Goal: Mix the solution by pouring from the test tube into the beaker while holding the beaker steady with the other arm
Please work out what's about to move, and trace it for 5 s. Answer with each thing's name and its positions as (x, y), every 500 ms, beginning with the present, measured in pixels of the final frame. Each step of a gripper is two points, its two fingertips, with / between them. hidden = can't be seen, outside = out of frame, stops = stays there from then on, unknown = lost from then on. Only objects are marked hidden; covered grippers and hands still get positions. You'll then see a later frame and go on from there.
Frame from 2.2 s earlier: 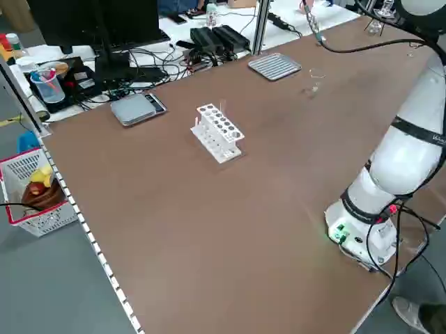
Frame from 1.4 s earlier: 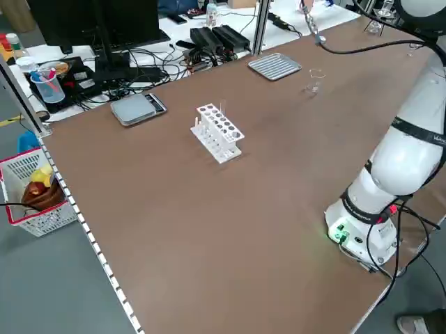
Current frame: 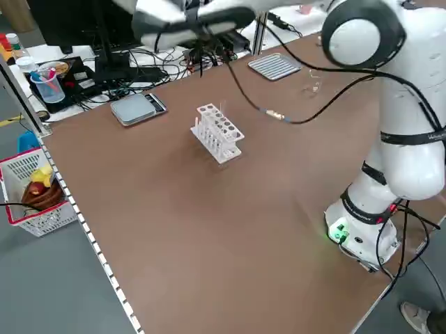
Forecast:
left gripper: (215, 57)/(232, 63) (216, 69)/(232, 77) (216, 82)/(231, 91) (216, 91)/(230, 102) (215, 97)/(230, 107) (215, 102)/(229, 113) (216, 103)/(229, 114) (218, 104)/(227, 112) (221, 106)/(225, 110) stops
right gripper: outside outside outside (324, 51)/(338, 61) (320, 59)/(334, 70) (316, 68)/(330, 79) (313, 72)/(327, 84) (311, 74)/(325, 85) (309, 75)/(323, 86) stops

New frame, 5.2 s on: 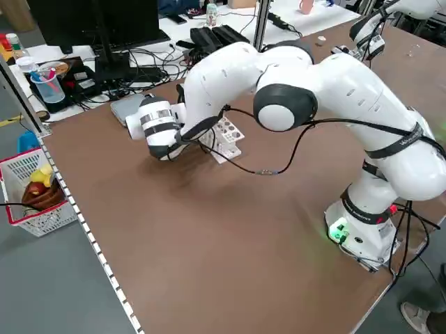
clear glass test tube: (222, 114) (222, 113) (222, 111) (222, 110) (223, 108) (223, 106) (224, 104) (224, 104) (224, 103) (224, 102) (225, 100)
left gripper: (221, 104)/(225, 108) (221, 103)/(225, 106) (221, 101)/(226, 104) (222, 99)/(226, 103) (222, 97)/(226, 101) (223, 95)/(227, 99) (223, 94)/(227, 97) (223, 93)/(227, 97) (223, 93)/(227, 96) (224, 91)/(228, 94) (224, 89)/(228, 92)

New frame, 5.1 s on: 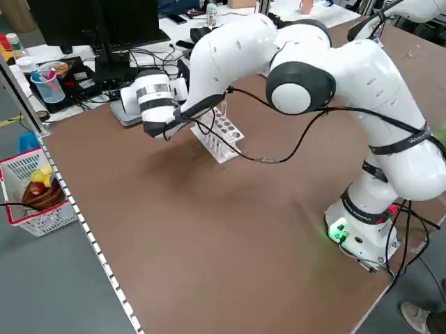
clear glass test tube: (225, 99) (228, 90) (231, 81) (236, 73) (247, 68) (258, 64) (271, 60) (290, 58) (297, 60) (301, 64) (305, 67)
left gripper: (224, 88)/(229, 92) (228, 79)/(232, 82) (231, 69)/(236, 73) (237, 61)/(241, 64) (251, 57)/(256, 60) (266, 52)/(271, 55) (281, 49)/(286, 52) (298, 49)/(304, 52) (304, 53)/(309, 56) (306, 58)/(311, 61) (308, 63)/(314, 65)

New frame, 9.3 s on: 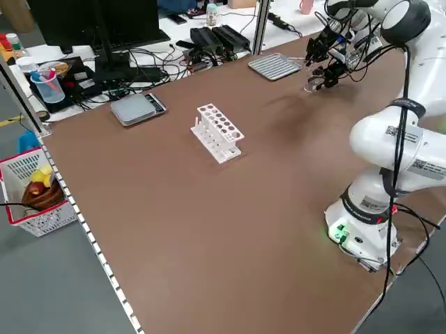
clear glass test tube: (303, 59) (302, 61) (301, 61) (301, 59) (297, 56) (287, 49) (277, 42) (264, 46) (256, 49) hidden hidden
left gripper: (307, 59)/(308, 65) (305, 61)/(307, 66) (305, 61)/(307, 66) (305, 60)/(307, 65) (301, 56)/(303, 61) (292, 47)/(296, 51) (283, 38)/(288, 40) (269, 37)/(274, 40) (256, 41)/(261, 44) (244, 51)/(248, 54) (231, 63)/(236, 66)

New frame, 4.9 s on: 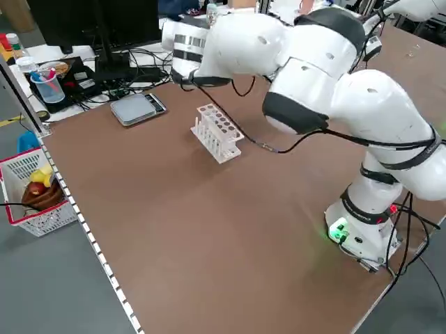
left gripper: (233, 59)/(238, 62) (220, 77)/(224, 80) (213, 89)/(218, 92) (211, 98)/(215, 100) (210, 102)/(215, 105) (210, 103)/(215, 106) (210, 105)/(215, 108) (211, 107)/(216, 110) (212, 109)/(217, 112) (211, 109)/(218, 113) (209, 109)/(220, 115)
right gripper: (306, 77)/(319, 90) (311, 71)/(325, 83) (314, 63)/(327, 75) (316, 55)/(328, 67) (318, 49)/(329, 59) (319, 44)/(331, 51) (320, 38)/(332, 43) (322, 29)/(332, 35) (324, 21)/(332, 27) outside outside

